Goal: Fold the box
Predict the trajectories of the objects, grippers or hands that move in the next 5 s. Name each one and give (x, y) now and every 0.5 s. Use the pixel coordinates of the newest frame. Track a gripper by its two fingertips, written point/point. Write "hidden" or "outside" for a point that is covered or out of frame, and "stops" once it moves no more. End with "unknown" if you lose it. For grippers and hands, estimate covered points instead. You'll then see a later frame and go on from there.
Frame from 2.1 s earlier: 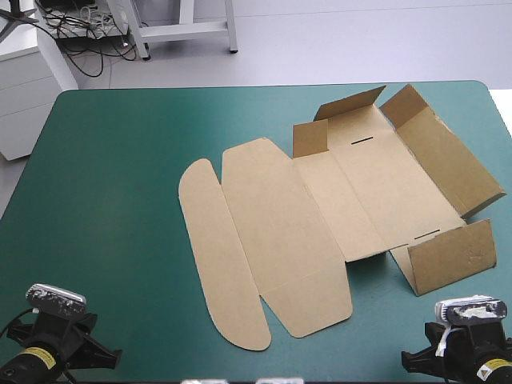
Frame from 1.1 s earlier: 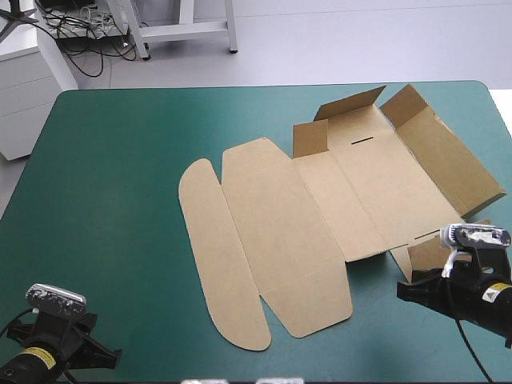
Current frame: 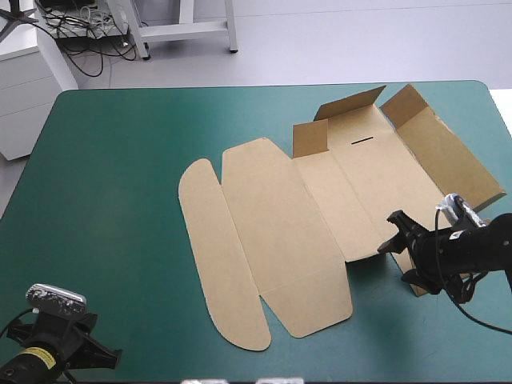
brown cardboard box: (334, 212) (334, 212) (333, 212) (330, 216) (330, 228) (322, 236) (236, 266) (224, 266) stops
right gripper: (378, 250)/(402, 278) (370, 239)/(390, 268) (364, 238)/(379, 261) (377, 249)/(382, 254) (393, 236)/(398, 238) (364, 184)/(369, 183) (257, 189)/(259, 184) (241, 186)/(243, 181) (256, 168)/(260, 156) (272, 147)/(281, 126) (334, 179)/(358, 164)

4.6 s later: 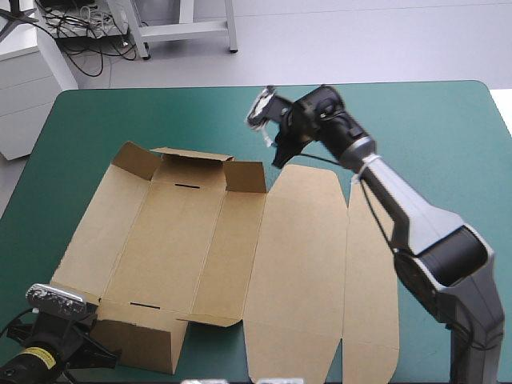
left gripper: (86, 316)/(93, 318) (88, 311)/(94, 314) (89, 306)/(95, 309) (86, 246)/(92, 249) (32, 162)/(47, 168) outside outside outside (107, 248)/(83, 254) (125, 255)/(95, 258) (115, 255)/(109, 258)
right gripper: (275, 143)/(284, 121) (346, 187)/(373, 173) (416, 230)/(462, 225) (442, 256)/(495, 254) (440, 262)/(494, 260) stops

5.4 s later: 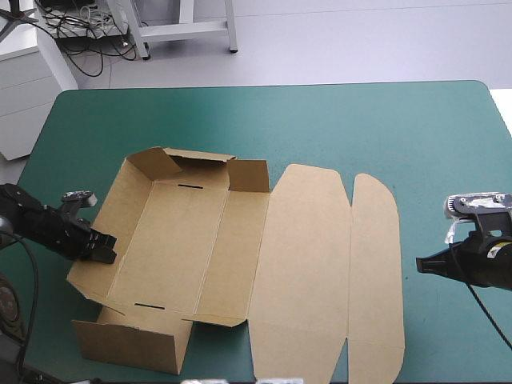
brown cardboard box: (235, 264) (264, 257) (292, 251) (305, 252) (315, 259) (325, 260) (325, 260) stops
left gripper: (116, 255)/(110, 258) (164, 204)/(162, 209) (213, 153)/(214, 160) (258, 140)/(258, 147) (277, 146)/(277, 153) (286, 154)/(286, 161) (288, 156)/(288, 164) (289, 157)/(289, 164) (289, 157)/(289, 164) (290, 159)/(290, 166) (293, 160)/(293, 167)
right gripper: (439, 260)/(493, 258) (438, 260)/(492, 257) (438, 259)/(491, 257) (437, 259)/(491, 257) (437, 258)/(490, 255) (436, 254)/(488, 252) (434, 248)/(474, 248) (427, 254)/(440, 255) (431, 241)/(437, 242) (439, 182)/(445, 184) (430, 133)/(437, 135)

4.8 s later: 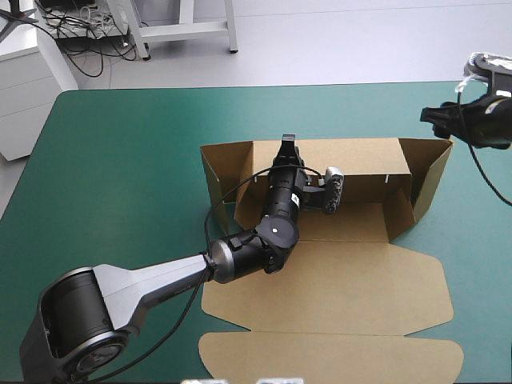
brown cardboard box: (329, 262) (329, 262) (329, 262) (329, 262) (328, 262) (327, 262) (328, 262) (329, 261) (330, 258) (326, 256) (324, 245)
left gripper: (293, 160)/(293, 167) (293, 160)/(293, 167) (293, 160)/(293, 167) (293, 160)/(293, 167) (293, 160)/(293, 167) (293, 160)/(293, 167) (292, 160)/(292, 167) (291, 160)/(291, 167) (291, 159)/(291, 167) (291, 159)/(291, 166) (298, 151)/(296, 168)
right gripper: (434, 131)/(440, 133) (426, 136)/(432, 137) (418, 140)/(425, 141) (413, 157)/(421, 159) (411, 182)/(419, 185) (408, 207)/(418, 211) (395, 205)/(410, 212) (380, 197)/(400, 207) (374, 186)/(395, 195) (380, 183)/(390, 187) (380, 171)/(388, 174)

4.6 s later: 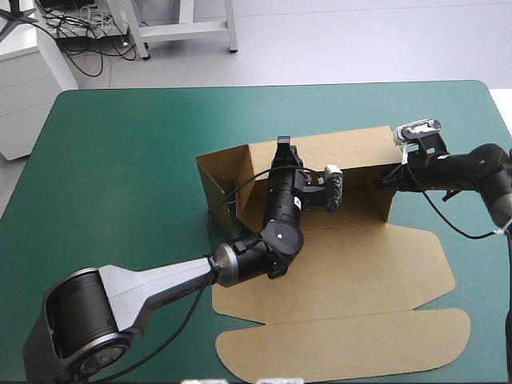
brown cardboard box: (326, 255) (323, 243) (321, 230) (320, 234) (306, 253) (299, 263) (303, 263) (301, 256) (300, 254) (298, 253) (296, 253)
left gripper: (291, 159)/(291, 166) (300, 149)/(297, 169) (308, 139)/(303, 171) (224, 121)/(251, 152) (50, 120)/(118, 135) (16, 142)/(79, 153) (36, 157)/(91, 167) (46, 163)/(92, 174) (53, 171)/(82, 181) (60, 177)/(75, 186) (68, 183)/(74, 186)
right gripper: (381, 183)/(390, 186) (380, 169)/(388, 171) (378, 155)/(387, 157) (381, 151)/(389, 153) (373, 166)/(381, 168) (361, 183)/(369, 184) (351, 177)/(359, 178) (345, 159)/(353, 159) (342, 159)/(350, 160) (339, 161)/(346, 161) (334, 164)/(341, 164)

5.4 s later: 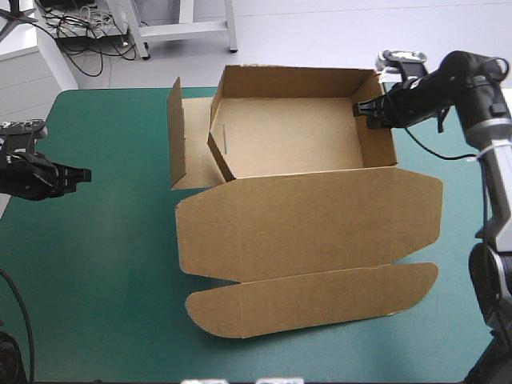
brown cardboard box: (302, 198) (293, 178) (274, 205) (248, 217) (224, 225) (210, 233) (197, 242) (190, 242) (193, 245) (222, 254) (245, 266)
left gripper: (70, 184)/(76, 186) (122, 158)/(123, 163) (143, 137)/(143, 144) (143, 134)/(143, 141) (148, 140)/(138, 150) (152, 158)/(129, 169) (140, 176)/(117, 183) (122, 180)/(106, 184) (119, 185)/(110, 187) (152, 194)/(144, 194) (185, 207)/(177, 206)
right gripper: (368, 124)/(376, 125) (375, 105)/(384, 107) (353, 123)/(363, 124) (321, 129)/(330, 130) (291, 133)/(300, 134) (270, 141)/(280, 142) (257, 149)/(266, 150) (257, 150)/(266, 152) (263, 155)/(273, 157) (288, 165)/(296, 166) (310, 187)/(318, 187)

